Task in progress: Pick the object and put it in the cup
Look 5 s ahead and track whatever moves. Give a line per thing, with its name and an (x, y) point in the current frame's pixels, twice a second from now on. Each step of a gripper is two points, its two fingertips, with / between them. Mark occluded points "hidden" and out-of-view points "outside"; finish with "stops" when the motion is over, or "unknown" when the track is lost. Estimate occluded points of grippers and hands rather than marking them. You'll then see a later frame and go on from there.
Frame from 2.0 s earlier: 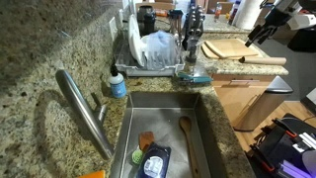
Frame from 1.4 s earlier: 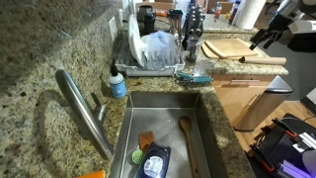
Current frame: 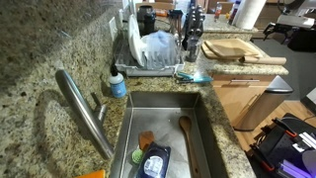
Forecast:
brown cardboard tube: (263, 60) (263, 60) (263, 60) (263, 60) (263, 60) (263, 60) (263, 60) (264, 60) (268, 51) (274, 39) (279, 28)
gripper: (281, 44)/(265, 41) (281, 47)/(266, 44) (290, 55)/(276, 50) (292, 58)/(279, 54) (292, 62)/(279, 57) (286, 66)/(275, 61) (282, 66)/(275, 63) (279, 63)/(278, 62) (289, 44)/(289, 44) (307, 23)/(307, 23) (306, 10)/(306, 10)

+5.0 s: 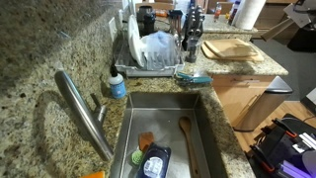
brown cardboard tube: (279, 28) (258, 13) (243, 6) (225, 10) (209, 16) (202, 19) (202, 18) (208, 17) (210, 21) (206, 22) (204, 19)
gripper: (306, 10)/(306, 10) outside outside outside outside outside outside outside outside outside outside

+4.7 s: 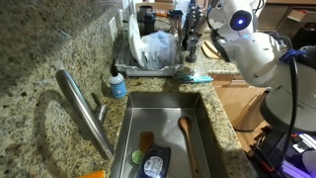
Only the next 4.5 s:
brown cardboard tube: (204, 20) (204, 19) (203, 18) (204, 20) (206, 26) (205, 29) (204, 31) (203, 33) (201, 34) (199, 35)
gripper: outside outside outside outside outside outside (213, 2)/(213, 2) (216, 2)/(215, 2) (225, 0)/outside (227, 4)/outside

